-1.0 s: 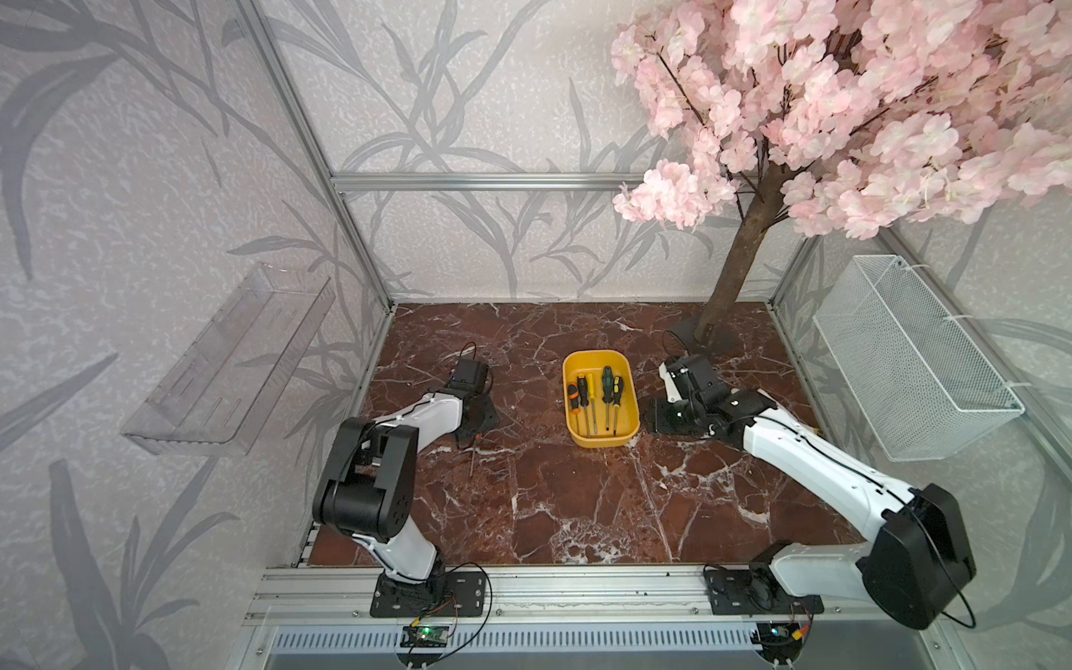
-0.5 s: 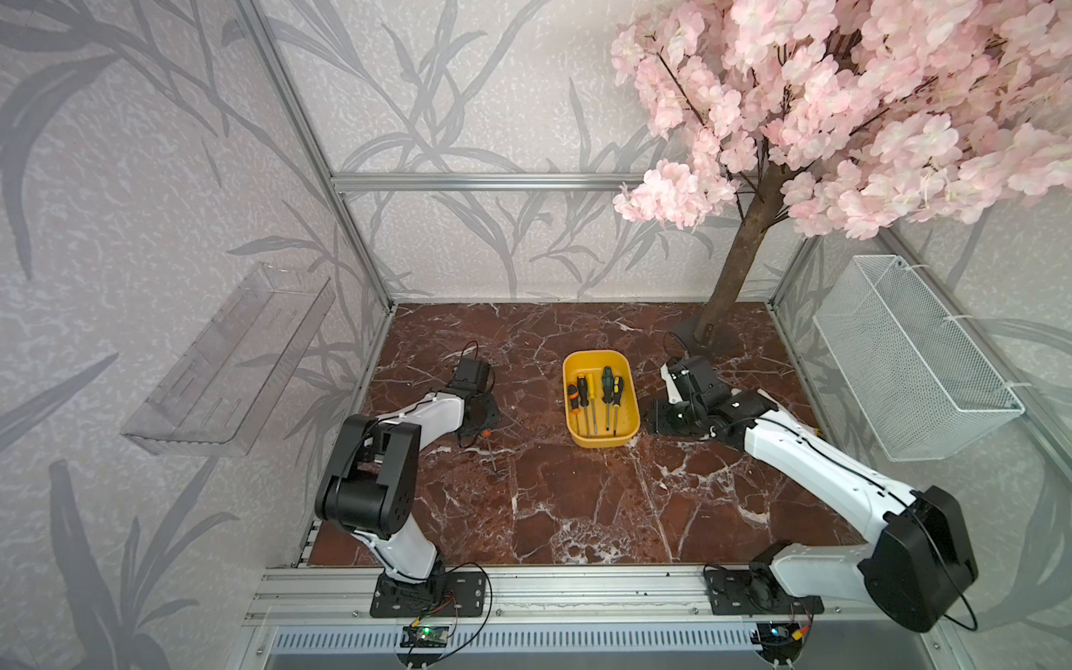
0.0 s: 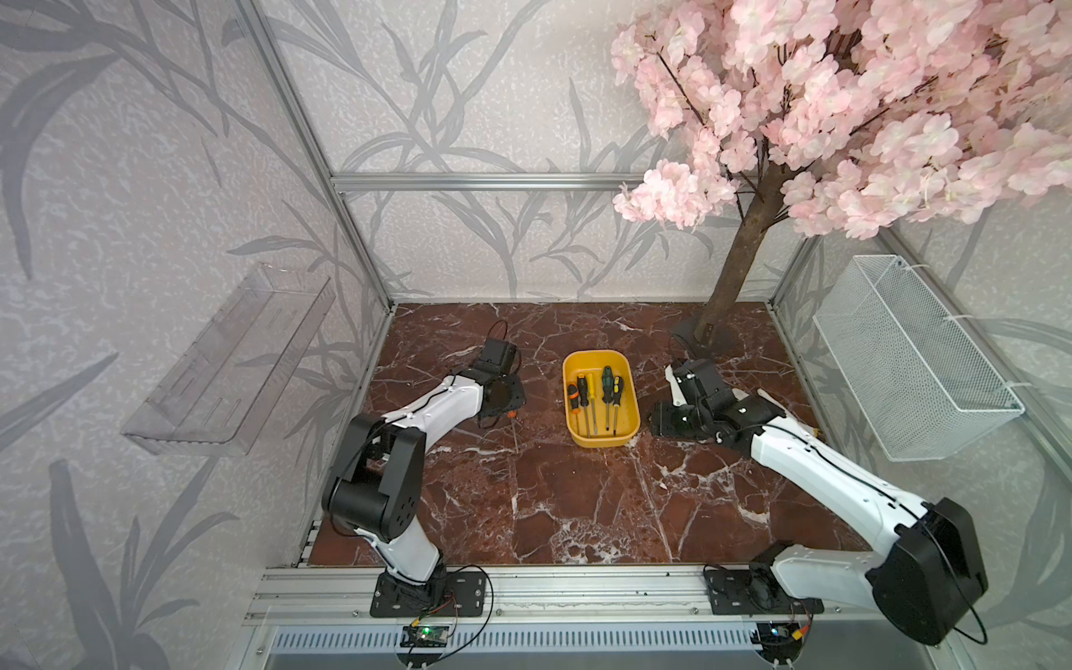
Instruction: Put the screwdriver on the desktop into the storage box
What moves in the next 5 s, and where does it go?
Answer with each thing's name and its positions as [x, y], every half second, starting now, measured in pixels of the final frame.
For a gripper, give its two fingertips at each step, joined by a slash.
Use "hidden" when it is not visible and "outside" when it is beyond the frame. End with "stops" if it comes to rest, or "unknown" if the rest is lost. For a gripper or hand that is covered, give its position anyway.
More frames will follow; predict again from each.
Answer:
orange-handled screwdriver: [513, 417] [565, 390] [593, 393] stops
robot's left gripper: [506, 402]/[515, 399] [566, 362]/[574, 360] [599, 383]/[608, 381] [594, 383]/[609, 380] [584, 372]/[608, 369] [537, 365]/[579, 360] [447, 355]/[491, 342] [405, 394]/[449, 377] [392, 400]/[435, 381] [397, 405]/[440, 387] [413, 396]/[456, 385]
robot's right gripper: [645, 420]/[666, 422] [648, 423]/[670, 426] [654, 425]/[676, 427] [654, 425]/[676, 427] [650, 420]/[673, 423] [645, 377]/[683, 384] [682, 349]/[721, 360] [716, 367]/[760, 376] [727, 381]/[771, 392] [720, 390]/[762, 399] [714, 386]/[754, 393]

